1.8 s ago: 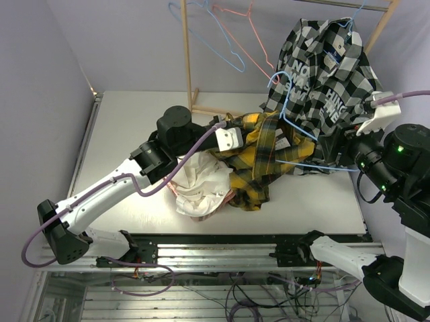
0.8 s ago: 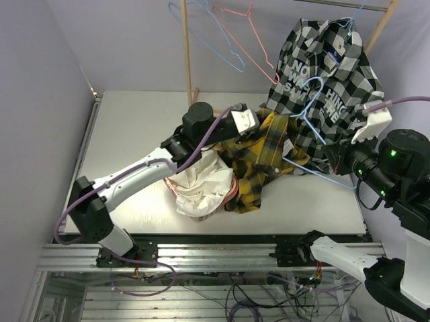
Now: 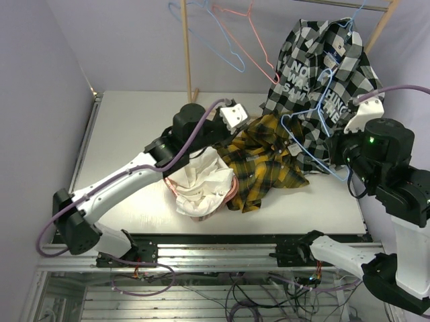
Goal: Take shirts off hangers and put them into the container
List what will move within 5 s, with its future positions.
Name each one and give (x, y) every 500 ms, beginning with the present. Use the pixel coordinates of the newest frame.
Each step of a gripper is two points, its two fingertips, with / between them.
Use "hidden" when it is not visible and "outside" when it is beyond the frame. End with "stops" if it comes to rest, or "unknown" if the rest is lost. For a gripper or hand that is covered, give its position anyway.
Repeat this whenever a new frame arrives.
yellow plaid shirt: (260, 160) (260, 160) (260, 160) (260, 160) (260, 160) (260, 160) (260, 160) (260, 160) (259, 159) (254, 154) (253, 153)
blue wire hanger: (317, 128) (310, 97) (303, 65) (294, 42) (283, 39) (282, 42) stops
robot's left gripper: (247, 124)/(247, 125) (191, 125)/(194, 127) (165, 134)/(168, 135) (148, 142)/(151, 143) (148, 143)/(151, 144) (150, 143)/(157, 145) (148, 143)/(155, 145) (151, 144)/(158, 145) stops
robot's right gripper: (329, 138)/(330, 138) (316, 105)/(317, 105) (310, 69)/(311, 69) (311, 47)/(313, 46) (293, 46)/(294, 46) (285, 64)/(307, 60) (276, 140)/(300, 137) (260, 163)/(280, 167) (254, 169)/(273, 174) (236, 159)/(256, 161) (250, 162)/(251, 162)

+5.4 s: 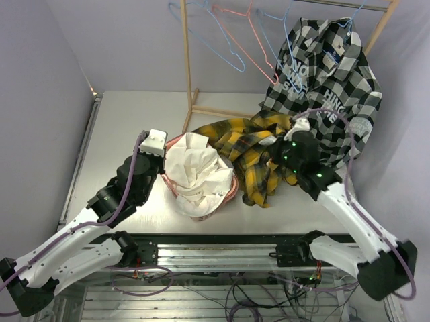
yellow plaid shirt: (254, 154) (268, 144) (267, 127) (249, 121) (222, 124) (200, 140) (191, 168) (193, 172) (195, 172) stops
robot's left gripper: (155, 144)/(162, 146) (155, 144)/(162, 146) (155, 144)/(162, 146) (153, 144)/(163, 146) (162, 144)/(177, 151) (126, 144)/(139, 145) (147, 140)/(155, 143) (139, 146)/(147, 148) (147, 153)/(157, 155) (144, 157)/(158, 157) (146, 170)/(160, 168)
robot's right gripper: (269, 147)/(270, 147) (290, 124)/(291, 124) (291, 103)/(292, 103) (287, 60)/(288, 59) (262, 56)/(262, 55) (204, 125)/(205, 125) (193, 164)/(194, 163) (192, 183)/(193, 183) (188, 188)/(191, 186) (184, 185)/(201, 174) (193, 156)/(213, 146)

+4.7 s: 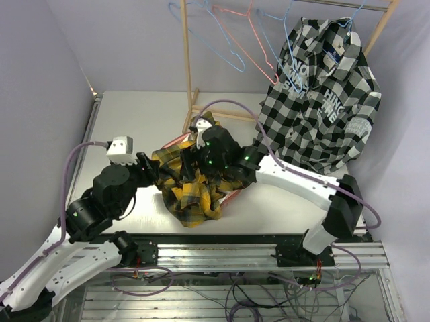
yellow plaid shirt: (198, 174) (199, 173) (199, 173) (199, 172) (202, 173) (206, 172) (214, 168) (217, 167) (215, 170) stops
pink laundry basket: (200, 174) (200, 174) (200, 174) (200, 174) (200, 174) (201, 175) (208, 174) (211, 174) (210, 176) stops
robot's left gripper: (144, 161)/(158, 160) (144, 175)/(161, 169) (146, 174)/(162, 166) (155, 157)/(155, 157) (209, 134)/(209, 134) (214, 160)/(214, 160) (221, 170)/(221, 170) (226, 173)/(226, 173) stops
robot's right gripper: (181, 172)/(200, 161) (217, 149)/(238, 140) (223, 159)/(245, 151) (229, 160)/(251, 151) (252, 155)/(274, 150) (263, 156)/(286, 153) (259, 157)/(283, 153) (248, 160)/(274, 156) (242, 155)/(266, 154) (258, 145)/(276, 152) (243, 155)/(251, 160)

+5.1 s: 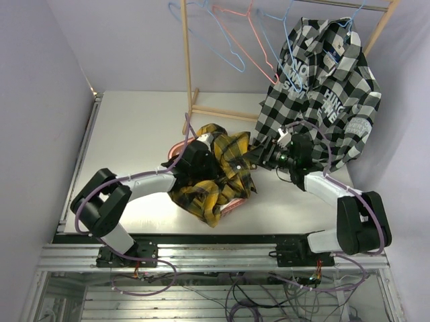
yellow plaid shirt: (212, 172) (210, 171) (205, 175) (200, 178) (198, 178) (199, 179) (201, 179) (202, 177) (202, 169) (200, 176) (199, 178)
pink laundry basket: (208, 178) (205, 180) (204, 180) (204, 180) (204, 180) (204, 181) (204, 181) (204, 180) (203, 177) (201, 179) (199, 179)
robot's left gripper: (221, 175)/(222, 175) (203, 173)/(211, 173) (182, 152)/(192, 152) (158, 146)/(168, 146) (167, 146)/(177, 146) (189, 152)/(198, 153) (189, 163)/(195, 164) (190, 171)/(196, 172) (196, 167)/(201, 167) (185, 167)/(193, 168) (182, 139)/(191, 141)
robot's right gripper: (244, 155)/(250, 159) (248, 141)/(249, 141) (226, 138)/(226, 138) (194, 185)/(194, 184) (198, 202)/(199, 201) (199, 202)/(199, 201) (203, 202)/(211, 194) (247, 170)/(259, 165) (246, 173)/(259, 168) stops

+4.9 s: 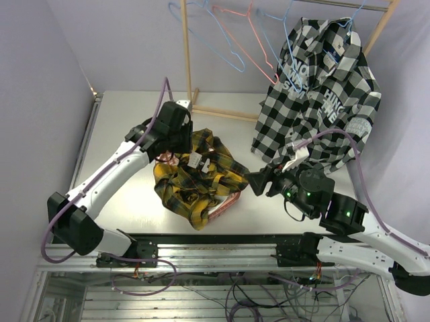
yellow plaid shirt: (199, 178) (199, 178) (199, 178) (199, 178) (199, 178) (198, 177) (198, 178) (196, 180) (199, 181) (199, 176) (199, 170)
robot's left gripper: (183, 147)/(192, 147) (191, 121)/(200, 124) (197, 119)/(209, 124) (198, 127)/(211, 132) (202, 134)/(202, 134) (199, 111)/(199, 111) (193, 131)/(193, 131) (193, 139)/(193, 139) (190, 179)/(190, 179) (194, 189)/(194, 189) (199, 184)/(199, 184)
robot's right gripper: (246, 173)/(260, 169) (250, 175)/(264, 171) (258, 175)/(272, 170) (261, 176)/(275, 172) (263, 176)/(277, 172) (259, 177)/(273, 173) (252, 176)/(266, 173) (244, 178)/(258, 174) (248, 177)/(262, 174) (264, 171)/(278, 169) (268, 171)/(282, 169)

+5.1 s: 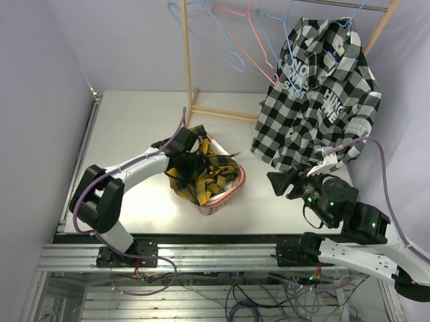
yellow plaid shirt: (200, 168) (196, 169) (191, 171) stops
pink laundry basket: (205, 172) (198, 170) (193, 170) stops
robot's left gripper: (197, 182)/(199, 182) (182, 173)/(199, 175) (181, 157)/(198, 159) (170, 128)/(172, 128) (151, 135)/(167, 137) (142, 137)/(158, 138) (139, 138)/(155, 138) (141, 138)/(156, 139) (142, 138)/(157, 139) (146, 141)/(161, 142) (148, 141)/(163, 143)
robot's right gripper: (269, 172)/(283, 170) (265, 174)/(279, 172) (261, 174)/(275, 171) (273, 153)/(278, 152) (310, 86)/(329, 87) (324, 32)/(352, 35) (245, 48)/(269, 43) (296, 57)/(312, 57) (363, 41)/(382, 48) (366, 72)/(378, 78) (358, 71)/(370, 76)

